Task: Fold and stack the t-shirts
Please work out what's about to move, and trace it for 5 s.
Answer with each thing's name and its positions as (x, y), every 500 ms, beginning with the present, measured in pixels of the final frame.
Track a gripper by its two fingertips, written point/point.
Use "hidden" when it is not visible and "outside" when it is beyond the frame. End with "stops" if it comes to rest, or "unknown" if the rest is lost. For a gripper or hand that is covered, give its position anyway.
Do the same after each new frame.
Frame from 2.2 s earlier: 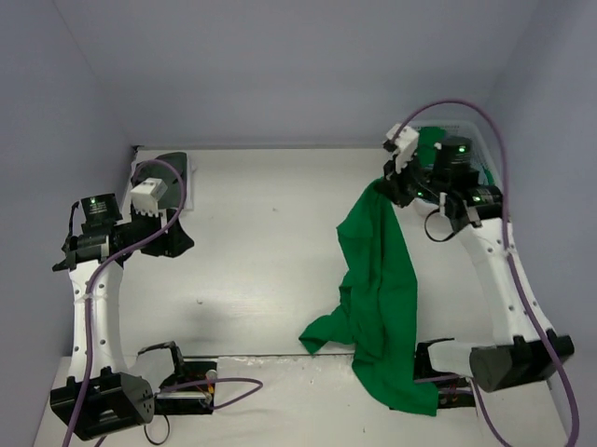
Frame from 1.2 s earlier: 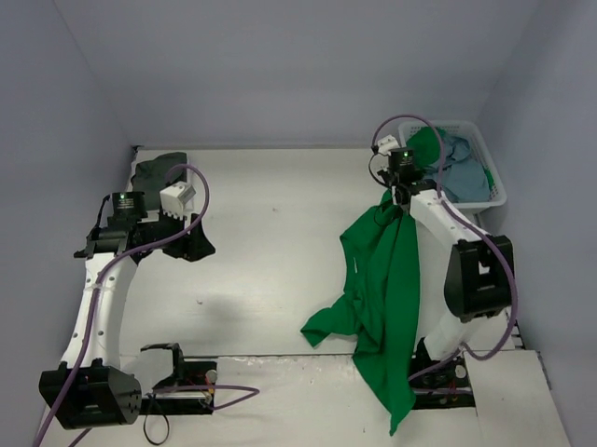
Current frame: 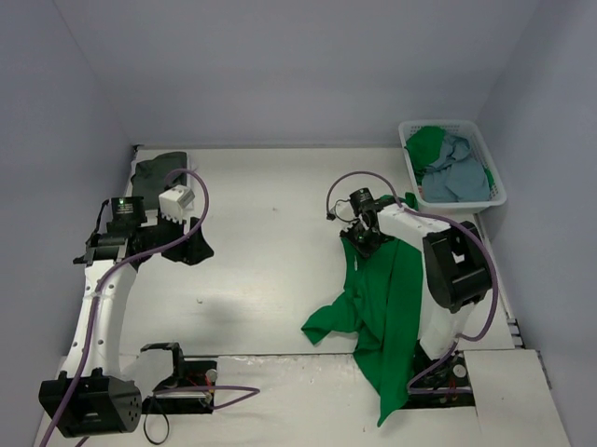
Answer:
green t-shirt: (378, 302) (373, 300) (345, 277) (317, 254) (314, 248) (314, 248) (314, 248) (314, 248) (314, 248) (314, 248) (310, 244)
robot's left gripper: (193, 245)/(212, 252) (193, 246)/(212, 252) (190, 246)/(210, 251) (194, 247)/(213, 253) (239, 253)/(250, 276) (284, 241)/(285, 268) (320, 254)/(318, 281) (319, 263)/(317, 289) (319, 266)/(317, 292) (316, 275)/(316, 278) (295, 210)/(296, 213)
robot's right gripper: (362, 257)/(363, 256) (345, 259)/(346, 258) (295, 232)/(295, 231) (288, 223)/(292, 218) (358, 201)/(363, 195) (383, 228)/(389, 223) (400, 224)/(406, 221) (398, 224)/(404, 220) (396, 224)/(402, 220) (395, 225)/(398, 223) (348, 260)/(350, 257)

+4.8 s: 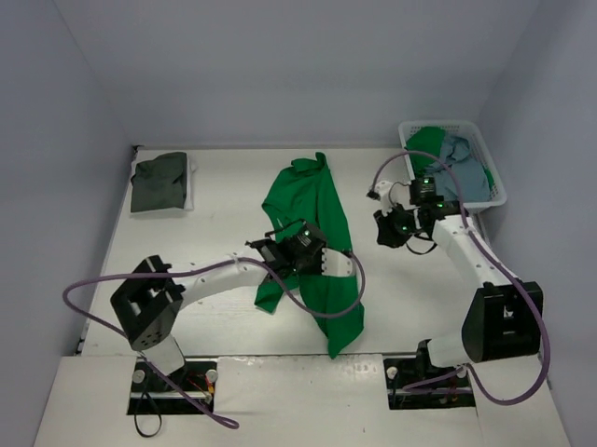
green t-shirt: (312, 248) (307, 240) (304, 237) (304, 237) (320, 250) (335, 263) stops
robot's left gripper: (310, 254)/(310, 257) (295, 195)/(295, 198) (278, 182)/(279, 185) (307, 192)/(308, 195) (393, 271)/(392, 274) (408, 228)/(411, 254) (341, 173)/(351, 202) (240, 229)/(254, 256) (231, 263)/(247, 285) (242, 278)/(257, 294) (246, 282)/(258, 295)
robot's right gripper: (378, 241)/(379, 240) (339, 264)/(340, 260) (326, 263)/(327, 259) (401, 205)/(403, 204) (443, 190)/(445, 190) (435, 194)/(437, 194) (399, 212)/(401, 211) (360, 227)/(361, 226) (350, 232)/(351, 231) stops

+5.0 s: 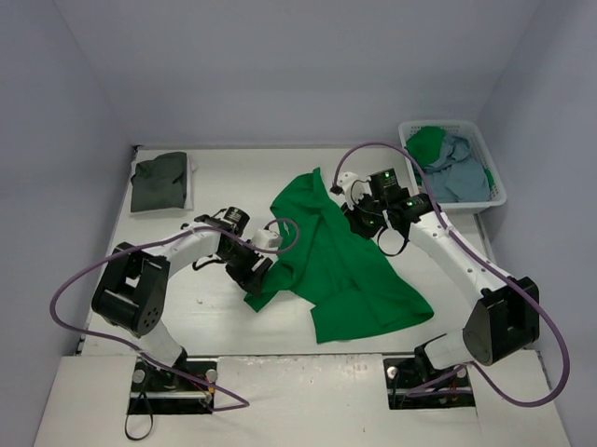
green t-shirt: (336, 264) (336, 264) (332, 262) (325, 259) (316, 249) (302, 233) (294, 225) (293, 226) (292, 226) stops
robot's left gripper: (247, 283)/(258, 294) (254, 282)/(255, 283) (248, 226)/(250, 227) (241, 224)/(243, 225) (210, 216)/(212, 216) (202, 223)/(204, 223) (199, 229)/(201, 228) (201, 234)/(203, 234) (201, 233)/(202, 233) (198, 234)/(200, 234) (198, 240)/(200, 240)
robot's right gripper: (351, 230)/(352, 229) (340, 242)/(341, 240) (319, 313)/(319, 307) (323, 323)/(323, 319) (325, 305)/(325, 299) (330, 257)/(334, 245) (329, 273)/(333, 255) (318, 288)/(319, 273) (317, 290)/(318, 276) (310, 287)/(311, 277) (314, 283)/(314, 281)

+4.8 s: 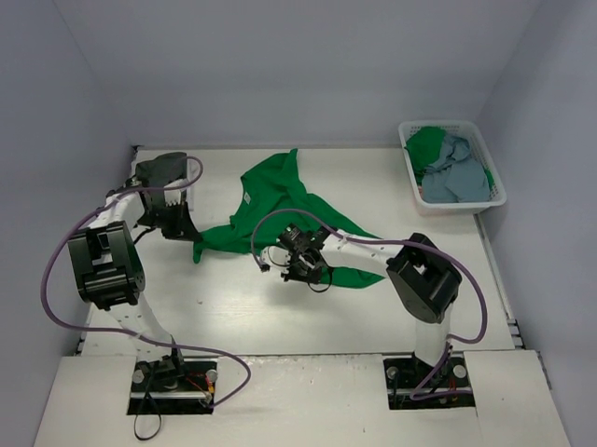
green t-shirt: (292, 226) (284, 222) (287, 223) (293, 215) (271, 207) (281, 233) (297, 279) (277, 258) (283, 241) (285, 239) (285, 236)
robot's left gripper: (200, 240)/(201, 239) (194, 238)/(195, 238) (191, 233)/(193, 233) (180, 191)/(182, 191) (165, 123)/(166, 123) (162, 132)/(163, 136) (175, 185)/(178, 189) (170, 144)/(172, 144) (220, 161)/(221, 161) (233, 158)/(234, 158) (233, 155)/(235, 154)
robot's right gripper: (309, 282)/(309, 280) (321, 265)/(322, 263) (368, 249)/(369, 247) (398, 203)/(400, 201) (418, 181)/(420, 179) (445, 188)/(447, 186) (458, 192)/(460, 190) (406, 180)/(408, 178) (387, 177)/(388, 175) (376, 186)/(377, 185) (375, 170)/(376, 169)

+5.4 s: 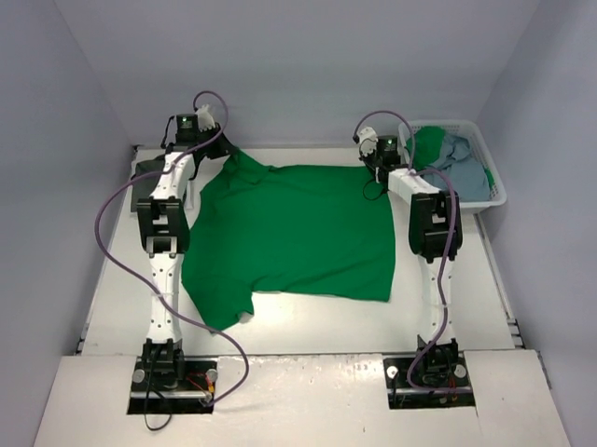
green t-shirt: (285, 233) (292, 228) (292, 228) (292, 228) (292, 228) (292, 228) (292, 229) (294, 238) (297, 241) stops
robot's left gripper: (236, 152)/(238, 151) (243, 149)/(246, 149) (234, 161)/(243, 159) (216, 131)/(230, 130) (218, 188)/(222, 188) (225, 236)/(227, 237) (217, 262)/(219, 263) (212, 285)/(214, 286) (213, 254)/(215, 254) (218, 201)/(220, 201) (223, 190)/(226, 191)
robot's right gripper: (377, 166)/(378, 166) (383, 166)/(386, 165) (388, 170)/(392, 168) (399, 157)/(404, 155) (376, 221)/(377, 220) (370, 249)/(370, 248) (370, 260)/(371, 258) (379, 261)/(380, 260) (386, 269)/(391, 260) (381, 202)/(391, 191) (382, 184)/(393, 176)

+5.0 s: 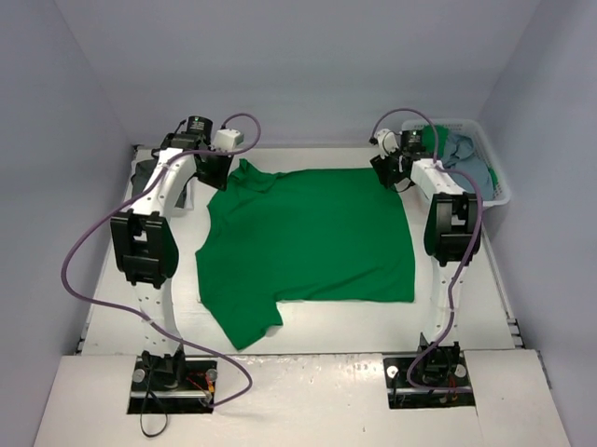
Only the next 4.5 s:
robot's left gripper: (224, 189)/(226, 190) (229, 189)/(231, 190) (233, 183)/(235, 184) (239, 183)/(241, 184) (242, 182)/(244, 183) (242, 182)/(244, 183) (252, 185)/(261, 191) (245, 185)/(254, 192) (247, 185)/(257, 192) (256, 187)/(265, 193)
robot's right gripper: (382, 182)/(392, 175) (378, 167)/(389, 160) (380, 173)/(392, 166) (377, 175)/(390, 167) (377, 177)/(384, 171) (378, 176)/(379, 175) stops

